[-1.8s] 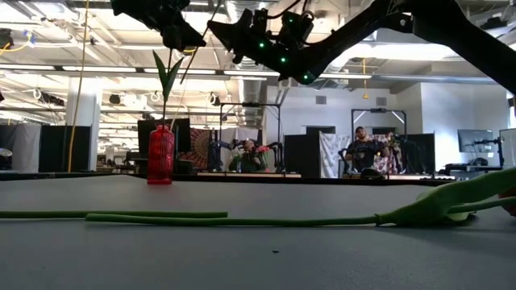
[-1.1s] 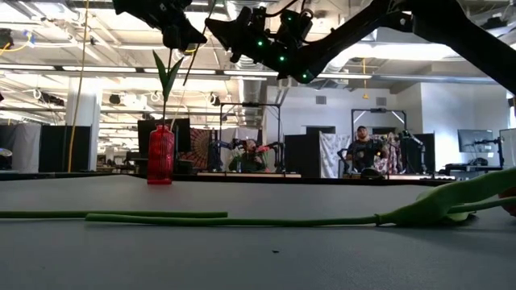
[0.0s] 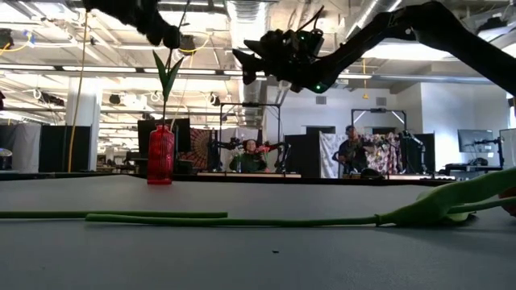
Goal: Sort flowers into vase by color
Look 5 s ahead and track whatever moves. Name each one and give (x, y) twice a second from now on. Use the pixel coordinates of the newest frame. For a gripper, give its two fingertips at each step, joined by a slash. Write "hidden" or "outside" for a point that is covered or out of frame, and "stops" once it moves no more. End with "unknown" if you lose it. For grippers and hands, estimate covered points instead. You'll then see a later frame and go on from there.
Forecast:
dark pink tulip: (183, 22) (181, 34) (173, 40) (166, 48) (162, 57) (165, 66) (170, 74) (174, 82) (176, 87) stops
robot's left gripper: (181, 34)/(181, 34) (179, 45)/(179, 45) (178, 51)/(178, 51) (167, 66)/(167, 66) (166, 78)/(167, 78) (169, 84)/(169, 84) (171, 93)/(171, 93) (175, 110)/(175, 110) (175, 112)/(175, 112) (169, 102)/(170, 101) (162, 100)/(166, 95)
robot's right gripper: (245, 38)/(234, 48) (248, 42)/(237, 51) (248, 40)/(236, 49) (247, 38)/(234, 47) (245, 36)/(233, 46) (243, 35)/(231, 45) (250, 36)/(237, 47) outside/(262, 1) stops

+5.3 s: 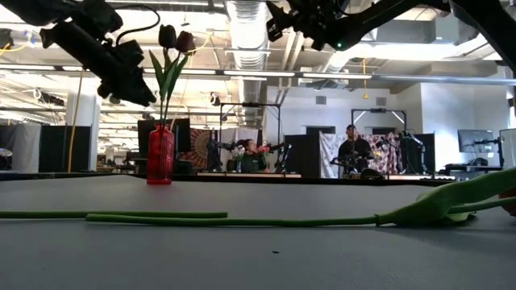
robot's left gripper: (150, 104)/(156, 101) (144, 108)/(151, 104) (138, 111)/(146, 108) (127, 102)/(133, 100) (108, 95)/(109, 91) (113, 82)/(111, 76) (115, 80)/(112, 75) (114, 81)/(111, 75) stops
robot's right gripper: outside/(266, 1) outside outside outside outside outside (296, 37)/(305, 69) (354, 164)/(348, 169) (357, 213)/(351, 209) (353, 211)/(347, 208) (369, 235)/(362, 230)

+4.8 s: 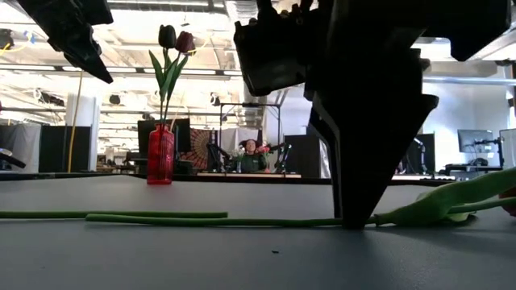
red tulip: (379, 209) (390, 208) (339, 87) (279, 64) (219, 40) (168, 20) (168, 14) (157, 16) (145, 10) (139, 10) (144, 19)
robot's left gripper: (112, 82)/(108, 77) (111, 83)/(108, 77) (116, 69)/(113, 60) (111, 34)/(104, 10) (146, 40)/(140, 18) (153, 35)/(148, 14) (157, 31)/(153, 16) (154, 25)/(154, 25) (160, 23)/(160, 23) outside (159, 18)/(159, 18)
robot's right gripper: (364, 235)/(355, 229) (382, 231)/(381, 231) (305, 93)/(305, 93) (230, 45)/(230, 45) (208, 39)/(208, 39) (175, 22)/(175, 22) (169, 20)/(169, 20) (166, 15)/(165, 14) (162, 14)/outside (211, 75)/(209, 62) (266, 85)/(266, 83)

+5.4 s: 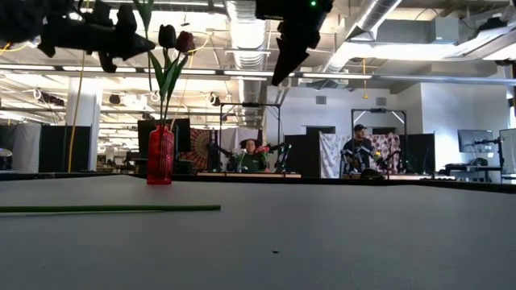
red tulip: (147, 26) (157, 53) (162, 66) (167, 77) (169, 82) (170, 88) (174, 95) stops
robot's left gripper: (155, 45)/(155, 45) (166, 62)/(166, 62) (170, 76)/(170, 76) (174, 81)/(174, 81) (174, 93)/(174, 93) (174, 93)/(176, 91) (170, 102)/(173, 99) (156, 95)/(159, 92) (126, 90)/(129, 85) (105, 87)/(105, 80) (100, 89)/(99, 81)
robot's right gripper: (273, 85)/(273, 84) (271, 84)/(271, 83) (271, 84)/(271, 83) (271, 83)/(271, 83) (270, 81)/(270, 80) (270, 81)/(270, 80) (270, 81)/(270, 80) (268, 70)/(267, 70) (258, 67)/(256, 70) (215, 76)/(215, 80) (134, 118)/(138, 124)

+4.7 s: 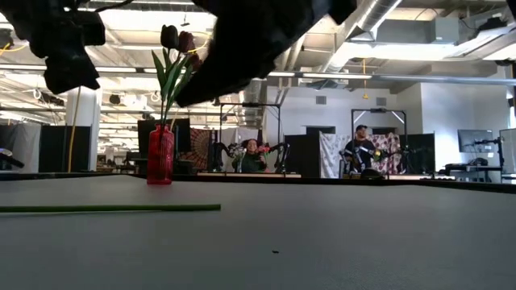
green tulip: (97, 209) (97, 209) (95, 209) (100, 209) (132, 183) (186, 118) (205, 52) (209, 18) (211, 8) (189, 7) (189, 8)
robot's left gripper: (98, 87)/(97, 79) (102, 88)/(101, 80) (102, 88)/(101, 80) (102, 89)/(100, 81) (103, 88)/(101, 81) (113, 82)/(111, 74) (129, 48)/(127, 39) outside outside outside outside
robot's right gripper: (183, 98)/(183, 102) (116, 125)/(124, 133) (116, 215)/(128, 206) (140, 249)/(145, 243) (210, 199)/(210, 199) (266, 122)/(266, 122) (262, 74)/(262, 74) outside outside outside outside

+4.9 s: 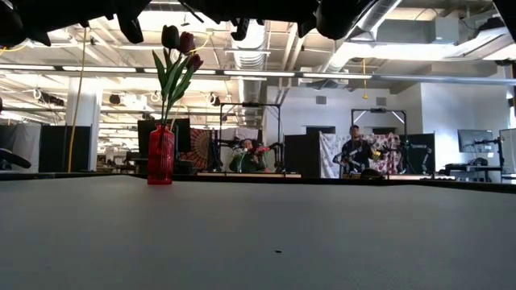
green tulip: (189, 8) (190, 8) hidden hidden hidden (159, 32) (158, 43) (159, 56) (159, 73) (159, 90) (160, 101)
robot's left gripper: outside outside outside (143, 7)/(143, 7) (151, 42)/(151, 42) (160, 55)/(160, 55) (161, 64)/(161, 64) (161, 81)/(161, 81) (164, 97)/(164, 97) (162, 104)/(163, 103) (153, 109)/(158, 106)
robot's right gripper: outside outside outside/(204, 2) (257, 44)/(264, 51) (264, 52)/(270, 59) (266, 61)/(272, 66) stops

